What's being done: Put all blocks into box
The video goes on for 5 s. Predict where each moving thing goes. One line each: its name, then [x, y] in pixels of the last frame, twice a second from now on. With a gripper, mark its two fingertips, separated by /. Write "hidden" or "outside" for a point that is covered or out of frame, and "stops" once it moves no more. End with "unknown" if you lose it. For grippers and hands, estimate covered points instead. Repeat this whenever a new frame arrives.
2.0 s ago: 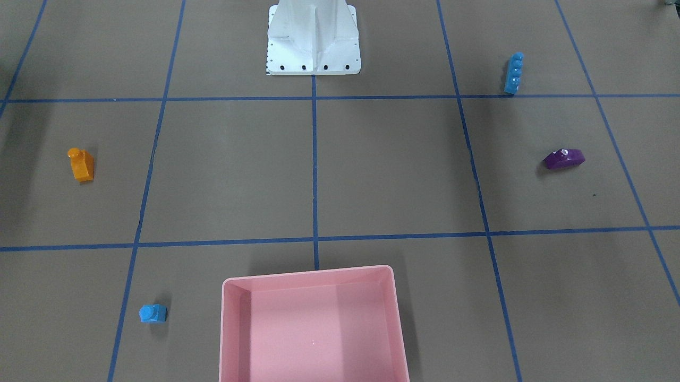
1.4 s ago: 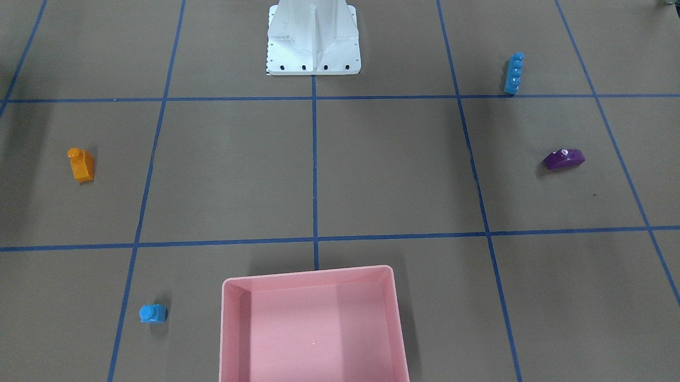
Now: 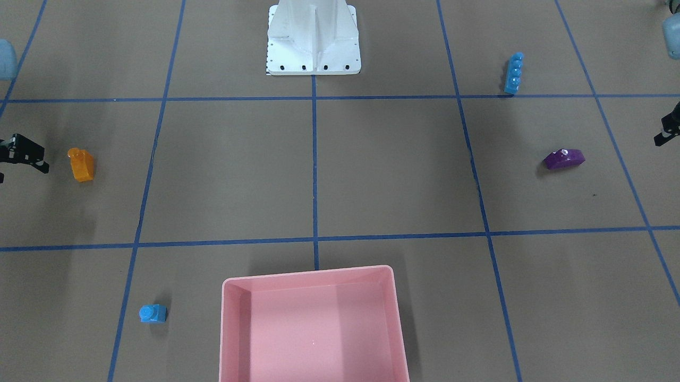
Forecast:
orange block: [81, 164] [81, 164] [81, 164] [80, 165] [77, 166] [65, 164] [50, 162] [49, 164] [53, 168] [59, 165] [76, 179]
robot's left gripper: outside/[657, 144] outside/[656, 145] outside/[656, 145] outside/[655, 145] outside/[654, 145] [655, 155]/[616, 146] [610, 159]/[575, 140] [600, 160]/[571, 134] [582, 160]/[557, 134] [582, 168]/[558, 142] [574, 170]/[551, 144]
robot's right gripper: [46, 171]/[5, 180] [76, 167]/[37, 177] [96, 167]/[57, 176] [94, 162]/[61, 169] [87, 160]/[73, 162] [73, 161]/[58, 163] [63, 157]/[47, 160] [67, 160]/[51, 163] [71, 163]/[55, 166] [78, 160]/[62, 164] [83, 159]/[66, 164]

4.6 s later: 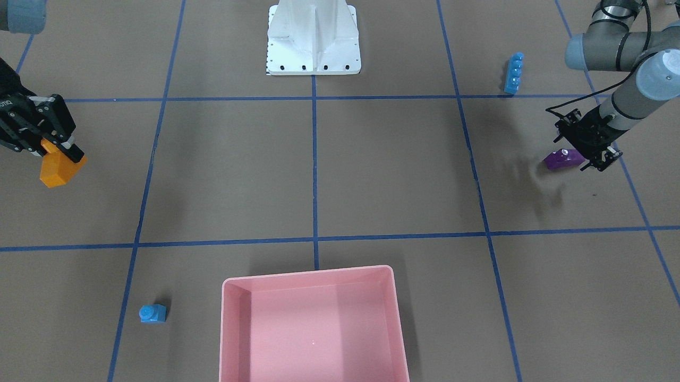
orange block: [61, 164] [79, 183] [98, 201] [153, 253] [210, 307] [230, 322] [249, 337] [255, 342] stops
purple curved block: [564, 159] [559, 157] [553, 155] [540, 152] [517, 150] [478, 157] [438, 164] [399, 219] [359, 294] [349, 314] [339, 333]
robot's left gripper: [581, 169]/[557, 143] [573, 170]/[551, 144] [560, 162]/[550, 152] [542, 153]/[532, 144] [529, 155]/[519, 145] [501, 156]/[491, 147] [446, 162]/[434, 151] [393, 227]/[378, 217] [367, 292]/[349, 284] [341, 322]/[322, 316] [346, 331]/[328, 327]
robot's right gripper: [79, 160]/[63, 164] [84, 159]/[67, 164] [103, 184]/[86, 189] [167, 243]/[149, 246] [230, 301]/[211, 303] [264, 322]/[245, 325] [277, 325]/[246, 330] [285, 316]/[234, 325] [246, 288]/[194, 301] [201, 271]/[152, 284] [180, 278]/[130, 292]

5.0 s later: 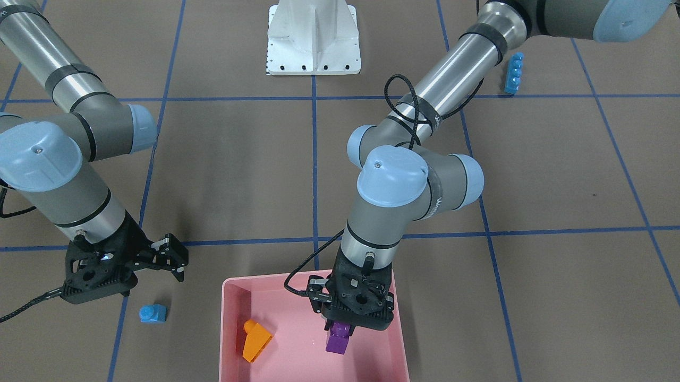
small blue block: [153, 314] [153, 314] [153, 314] [153, 314] [152, 318] [160, 319] [181, 317] [205, 317] [257, 320] [293, 321] [303, 315]
robot's left gripper: [347, 332]/[328, 327] [361, 333]/[312, 323] [360, 333]/[309, 321] [374, 318]/[322, 303] [445, 293]/[396, 275] [519, 251]/[474, 231] [557, 188]/[516, 171] [562, 138]/[526, 125] [576, 105]/[541, 95] [562, 82]/[529, 73] [560, 75]/[528, 67]
robot's right gripper: [180, 279]/[130, 293] [167, 305]/[119, 318] [171, 310]/[124, 322] [173, 308]/[129, 319] [164, 315]/[143, 320] [165, 324]/[147, 329] [171, 321]/[151, 326] [218, 318]/[197, 322] [261, 324]/[241, 327] [285, 325]/[242, 330] [289, 279]/[233, 285]

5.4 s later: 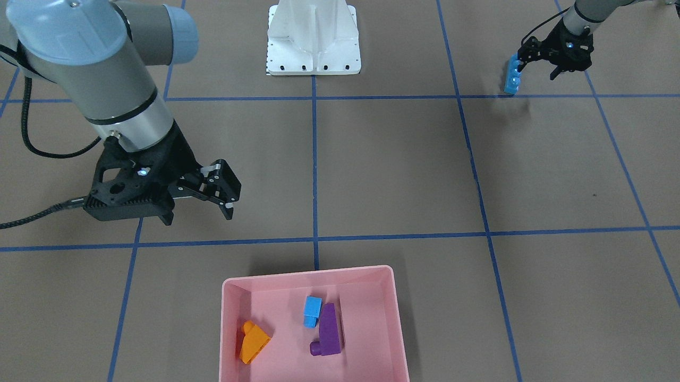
long blue studded block: [513, 73] [513, 73] [513, 72] [502, 70] [486, 66] [460, 85] [429, 127] [420, 139] [410, 152] [404, 160] [401, 159]
robot's left gripper: [548, 79]/[518, 71] [531, 78]/[502, 70] [518, 77]/[505, 73] [517, 62]/[507, 59] [498, 50]/[490, 46] [461, 92]/[451, 87] [430, 137]/[419, 133] [417, 161]/[405, 157] [411, 161]/[399, 157] stops
robot's right gripper: [228, 216]/[172, 222] [174, 201]/[120, 207] [134, 199]/[79, 207] [83, 185]/[27, 193] [21, 165]/outside outside outside outside outside outside outside

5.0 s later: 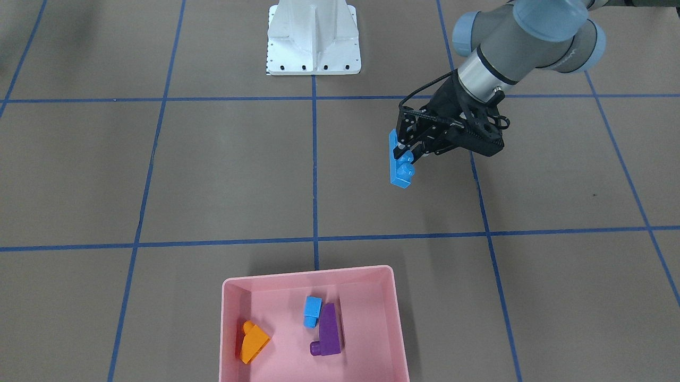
long blue studded block: [401, 159] [398, 157] [396, 155] [387, 163] [376, 175] [364, 186] [361, 187] [359, 185] [357, 185] stops
robot's left gripper: [407, 161]/[395, 157] [405, 159]/[392, 155] [403, 157]/[390, 152] [396, 160]/[383, 155] [372, 185]/[359, 181] [370, 187]/[356, 182] [370, 186]/[356, 181] [368, 184]/[354, 179] [365, 183]/[351, 178] stops

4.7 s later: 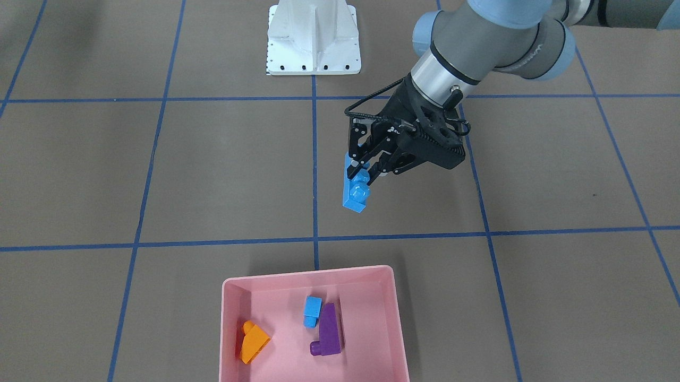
long blue studded block: [356, 184] [350, 189] [335, 219] [312, 267] [306, 304] [315, 330] [323, 357] [324, 359] [319, 360] [314, 361] [309, 367]
green block: hidden hidden hidden hidden hidden hidden hidden [1, 214] [89, 251] [194, 295] [263, 322]
robot's left gripper: [364, 182]/[350, 177] [361, 182]/[346, 176] [343, 210]/[328, 206] [319, 259]/[303, 256] [313, 308]/[296, 308] [343, 340]/[326, 342] [374, 339]/[325, 343] [461, 324]/[411, 329] [534, 296]/[485, 298] [575, 281]/[526, 281] [592, 282]/[542, 279]
robot's right gripper: outside outside outside outside outside outside outside outside [99, 239]/[81, 245] [213, 280]/[192, 283] [280, 323]/[258, 326]

